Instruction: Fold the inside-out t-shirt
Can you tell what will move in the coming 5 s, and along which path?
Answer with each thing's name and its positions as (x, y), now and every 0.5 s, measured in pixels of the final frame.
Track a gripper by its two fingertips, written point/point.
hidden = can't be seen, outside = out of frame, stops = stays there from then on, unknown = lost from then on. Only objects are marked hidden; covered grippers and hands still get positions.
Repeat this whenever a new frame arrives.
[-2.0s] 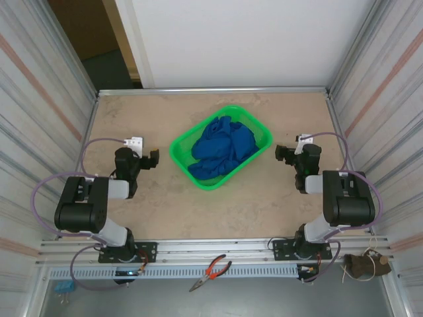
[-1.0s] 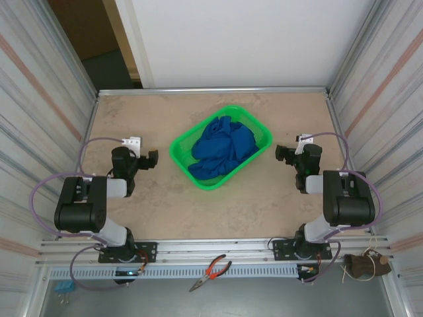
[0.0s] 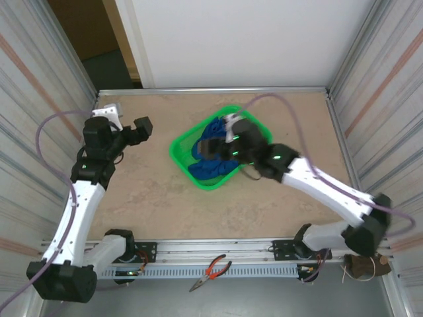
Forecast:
green plastic basket: (221, 147) (221, 147) (254, 124) (258, 123) (260, 124) (282, 124) (306, 124) (312, 122) (321, 119) stops
blue t-shirt: (222, 149) (222, 149) (253, 128) (258, 127) (260, 127) (280, 128) (302, 128) (306, 126) (315, 123) stops
robot's left gripper: (124, 125)/(147, 120) (116, 143)/(138, 133) (132, 147)/(152, 138) (139, 150)/(159, 142) (140, 153)/(159, 145) (142, 154)/(161, 146) (144, 155)/(163, 147) (149, 156)/(168, 148) (150, 157)/(169, 149) (153, 156)/(173, 148) (160, 156)/(179, 150)
robot's right gripper: (203, 144)/(224, 142) (159, 187)/(177, 183) (228, 158)/(247, 162) (211, 109)/(230, 115) (191, 124)/(208, 126) (231, 131)/(248, 134) (244, 120)/(259, 126) (255, 101)/(269, 109) (270, 89)/(283, 100) (273, 72)/(287, 84) (326, 103)/(338, 121)

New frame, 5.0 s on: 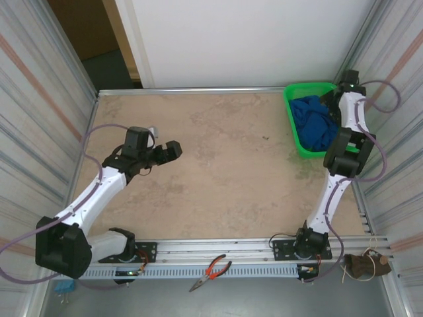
blue t-shirt: (316, 123) (282, 102) (242, 78) (227, 101) (233, 156) (231, 155) (230, 154) (230, 154) (230, 140) (228, 104) (218, 109)
robot's left gripper: (160, 156)/(179, 150) (162, 155)/(181, 148) (161, 153)/(180, 147) (152, 152)/(172, 146) (151, 159)/(171, 152) (179, 165)/(195, 163) (189, 165)/(198, 165) (193, 166)/(199, 166) (198, 133)/(198, 133) (172, 58)/(172, 58) (162, 75)/(162, 75)
robot's right gripper: (323, 105)/(336, 122) (311, 114)/(311, 114) (285, 45)/(286, 45) (239, 74)/(240, 74) (235, 131)/(248, 135) (247, 169)/(262, 173) (248, 175)/(261, 180) (248, 182)/(251, 183) (253, 128)/(253, 128) (268, 56)/(268, 56) (252, 62)/(252, 62)

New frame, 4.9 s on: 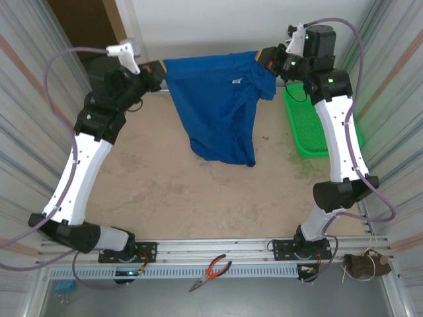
blue t-shirt: (220, 102) (205, 151) (205, 151) (205, 151) (207, 143) (207, 104) (213, 119) (200, 108) (196, 124) (194, 151) (194, 151)
robot's left gripper: (162, 64)/(162, 64) (146, 174)/(156, 170) (145, 185)/(161, 179) (149, 187)/(166, 181) (152, 149)/(152, 149) (114, 61)/(114, 61) (142, 60)/(142, 60) (135, 86)/(135, 86) (130, 173)/(147, 164) (159, 152)/(176, 149) (168, 179)/(179, 179)
robot's right gripper: (257, 57)/(257, 57) (218, 162)/(229, 166) (234, 167)/(249, 172) (231, 170)/(240, 174) (253, 129)/(253, 129) (318, 45)/(318, 45) (293, 50)/(293, 50) (277, 52)/(277, 52) (231, 185)/(245, 187) (239, 154)/(252, 159) (230, 184)/(245, 187)

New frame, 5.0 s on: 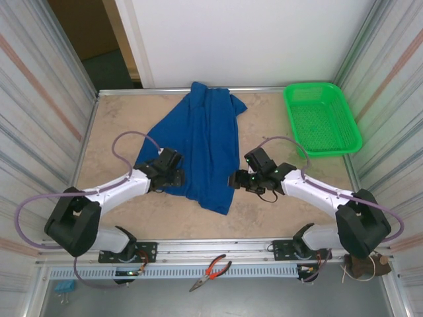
blue t-shirt: (194, 151) (194, 151) (203, 139) (202, 139) (200, 149) (200, 151) (204, 143) (217, 116) (236, 139) (240, 146) (241, 147)
robot's left gripper: (168, 176)/(180, 177) (171, 182)/(176, 182) (180, 151)/(180, 151) (184, 127)/(184, 127) (170, 176)/(170, 176) (163, 181)/(163, 181) (162, 179)/(162, 179) (144, 154)/(144, 154) (131, 127)/(143, 117) (177, 171)/(192, 169) (214, 169)/(229, 171)
robot's right gripper: (231, 183)/(246, 186) (227, 185)/(241, 188) (227, 182)/(242, 185) (218, 180)/(233, 181) (236, 132)/(251, 138) (234, 119)/(243, 124) (229, 116)/(236, 122) (247, 95)/(247, 95) (270, 61)/(270, 61) (264, 94)/(264, 94) (267, 93)/(267, 93)

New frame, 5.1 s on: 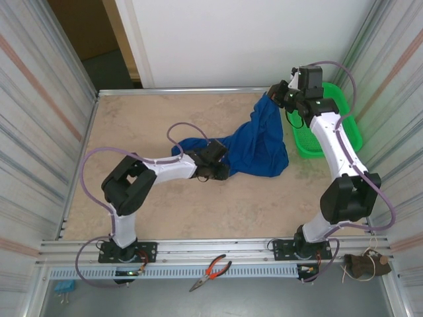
blue t-shirt: (241, 147) (240, 127) (225, 107) (211, 119) (203, 77) (195, 147) (193, 151) (194, 152) (198, 153) (200, 160) (199, 162)
robot's left gripper: (217, 172)/(225, 173) (193, 112)/(193, 112) (151, 79)/(151, 79) (150, 88)/(150, 88) (139, 74)/(139, 74) (179, 181)/(192, 180) (145, 158)/(162, 150) (149, 166)/(165, 159) (169, 196)/(183, 186) (156, 161)/(170, 149) (164, 141)/(178, 132)
robot's right gripper: (270, 93)/(270, 93) (296, 69)/(296, 69) (324, 47)/(324, 47) (280, 62)/(280, 62) (282, 47)/(282, 47) (262, 145)/(267, 149) (252, 145)/(264, 151) (250, 148)/(259, 153) (246, 119)/(254, 125) (245, 117)/(255, 123) (216, 185)/(227, 186)

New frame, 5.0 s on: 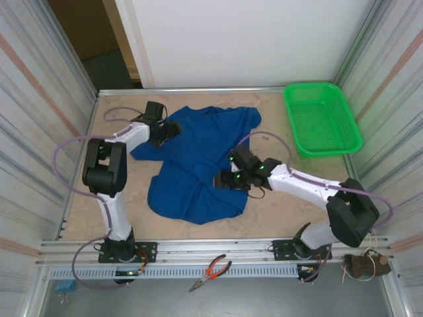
blue t-shirt: (200, 162) (197, 160) (193, 151) (196, 152) (199, 152) (201, 153) (201, 153) (204, 149) (208, 144) (211, 147) (211, 148)
robot's left gripper: (164, 141)/(178, 132) (154, 131)/(167, 121) (143, 128)/(156, 117) (159, 166)/(174, 157) (167, 199)/(183, 191) (202, 185)/(219, 195) (218, 189)/(232, 203) (234, 191)/(234, 191) (223, 136)/(223, 136) (216, 146)/(216, 146) (208, 150)/(208, 150)
robot's right gripper: (217, 183)/(229, 184) (230, 187)/(241, 189) (237, 164)/(250, 167) (238, 191)/(240, 191) (258, 176)/(258, 176) (259, 176)/(259, 176) (258, 175)/(258, 175) (257, 174)/(257, 174) (250, 148)/(260, 152) (235, 184)/(249, 185) (223, 173)/(226, 173)

